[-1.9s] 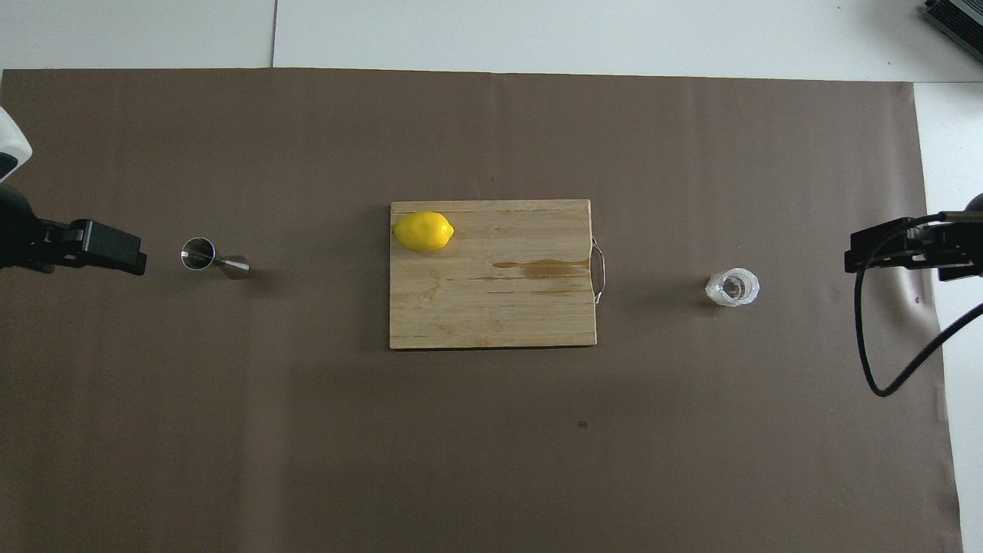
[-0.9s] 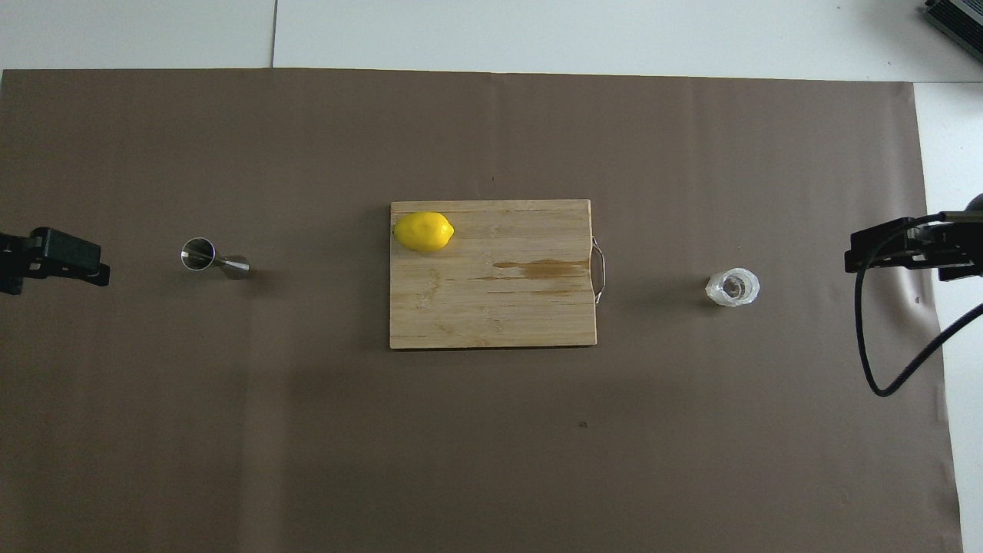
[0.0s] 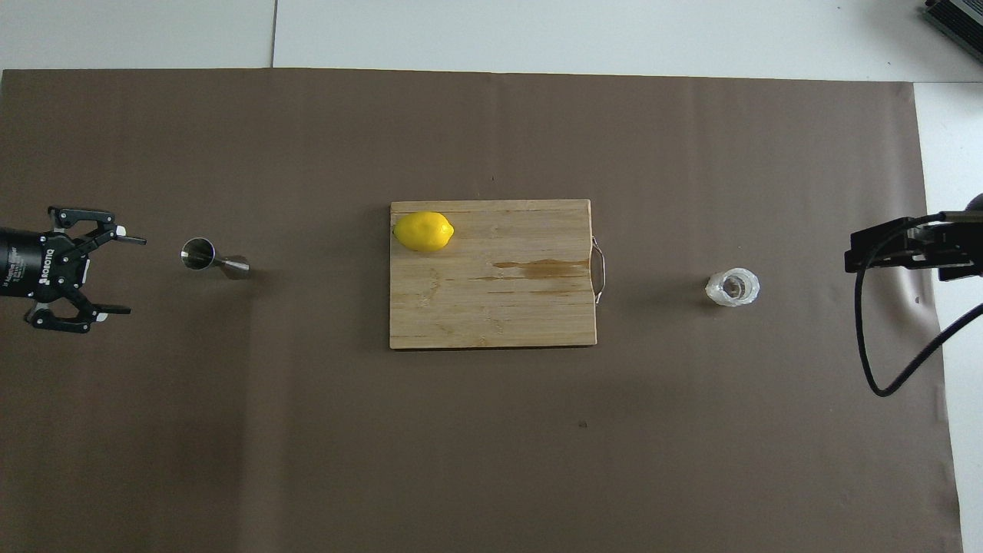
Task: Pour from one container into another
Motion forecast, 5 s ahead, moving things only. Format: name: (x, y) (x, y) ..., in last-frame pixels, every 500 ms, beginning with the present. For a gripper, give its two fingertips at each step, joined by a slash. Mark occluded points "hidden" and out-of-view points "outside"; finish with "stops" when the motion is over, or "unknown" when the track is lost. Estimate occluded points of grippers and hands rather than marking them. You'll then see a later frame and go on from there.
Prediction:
metal jigger: (214, 260) (214, 260) (214, 260) (214, 260) (214, 260) (214, 260) (214, 260) (215, 260) (217, 260) (224, 247) (299, 227)
robot's left gripper: (137, 241)/(123, 305) (146, 233)/(169, 288) (163, 246)/(195, 294) (173, 236)/(210, 281) (175, 236)/(213, 281) (176, 240)/(215, 283) (186, 238)/(222, 277) (186, 239)/(220, 275) (197, 245)/(218, 267) (199, 233)/(220, 256) (280, 207)/(298, 234)

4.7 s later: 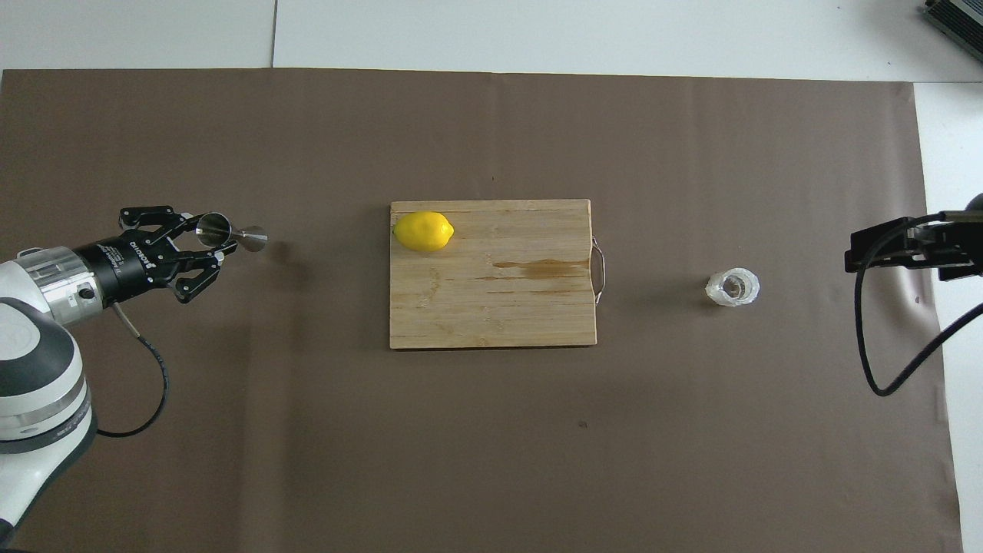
metal jigger: (230, 233) (343, 223) (454, 233) (517, 263) (535, 280) stops
robot's left gripper: (209, 217)/(229, 241) (328, 203)/(345, 231) (449, 212)/(469, 240) (514, 250)/(532, 278) (527, 264)/(544, 291) (529, 271)/(545, 298) (523, 265)/(548, 309) (505, 241)/(536, 296) (452, 217)/(469, 281) (399, 204)/(401, 271) (322, 200)/(298, 265)
robot's right gripper: (940, 268)/(857, 259) (940, 268)/(857, 259) (940, 268)/(857, 259) (940, 268)/(857, 259) (940, 268)/(857, 259) (940, 268)/(857, 259) (942, 268)/(859, 260) (923, 262)/(843, 260) (868, 242)/(805, 271) (812, 239)/(776, 286) (771, 244)/(760, 295)

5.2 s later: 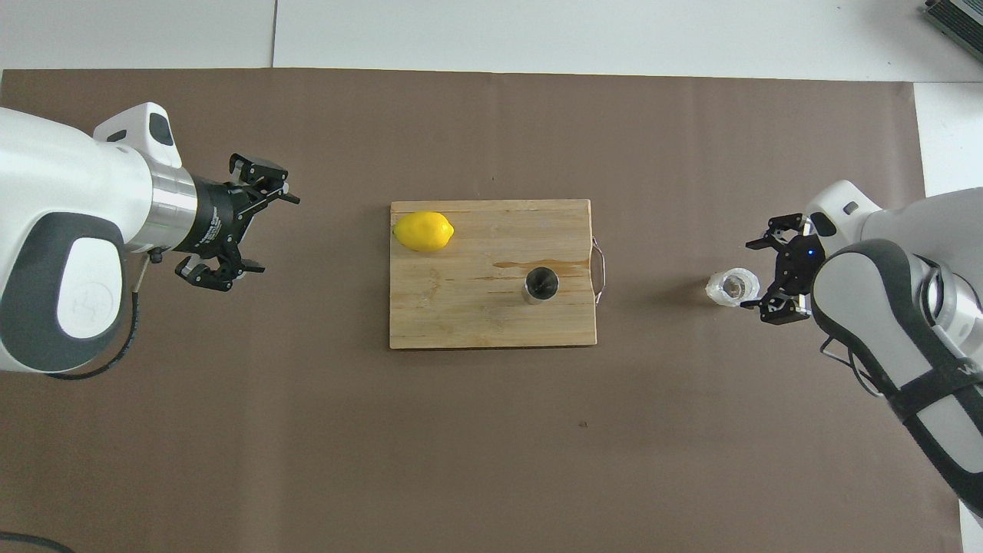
small clear glass: (733, 287) (733, 287) (733, 287) (730, 289) (728, 284) (685, 265) (637, 252) (592, 251) (565, 257) hidden hidden
robot's left gripper: (290, 199)/(259, 262) (215, 218)/(159, 261) (195, 240)/(122, 251) (183, 248)/(104, 246) (153, 238)/(66, 239) (132, 248)/(43, 247) (136, 249)/(47, 248) stops
robot's right gripper: (754, 248)/(749, 300) (740, 255)/(739, 306) (731, 262)/(730, 311) (722, 271)/(722, 308) (720, 272)/(719, 299) (682, 250)/(681, 279) (640, 235)/(636, 265) (603, 233)/(596, 264) (588, 236)/(583, 268) (593, 242)/(592, 274) (592, 240)/(595, 272)

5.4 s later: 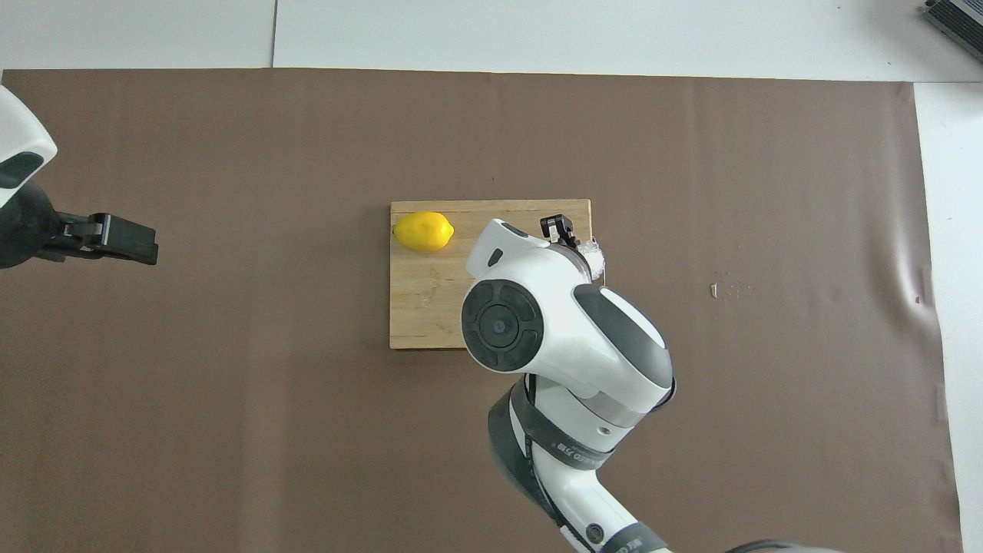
small clear glass: (584, 260) (585, 260) (585, 260) (579, 266) (590, 264) (615, 263) (675, 270) (706, 287) (715, 291) stops
robot's left gripper: (147, 253)/(60, 251) (135, 252)/(48, 252) (130, 251)/(42, 252) stops
robot's right gripper: (586, 238)/(592, 269) (587, 237)/(596, 268) (588, 236)/(598, 266) (580, 242)/(589, 273) (592, 242)/(598, 274) (628, 231)/(631, 262) (675, 252)/(676, 280) (705, 278)/(707, 305) (715, 264)/(718, 313) (753, 232)/(746, 288) (815, 218)/(774, 269)

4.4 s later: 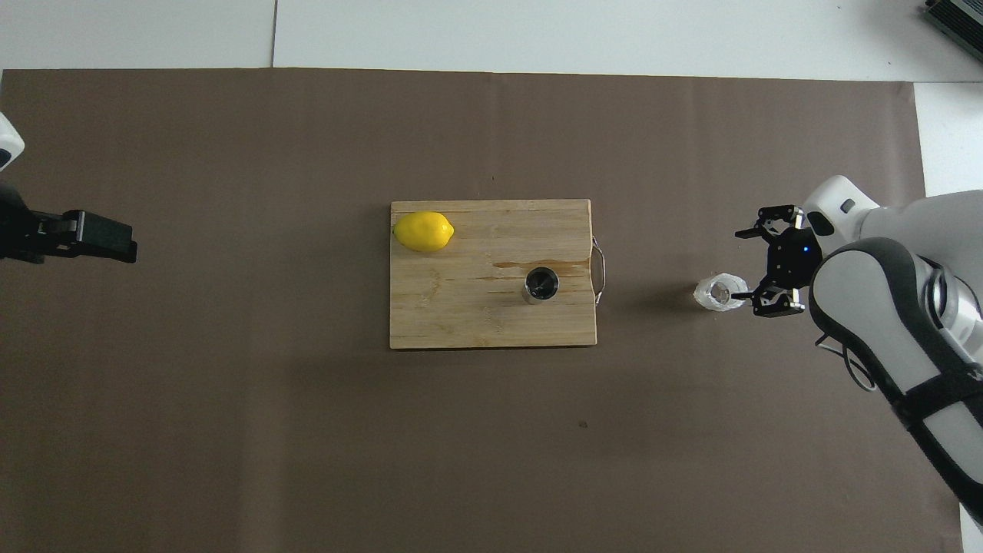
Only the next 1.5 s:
robot's right gripper: (743, 238)/(739, 292) (812, 220)/(778, 274) (840, 215)/(772, 239) (891, 216)/(810, 222)

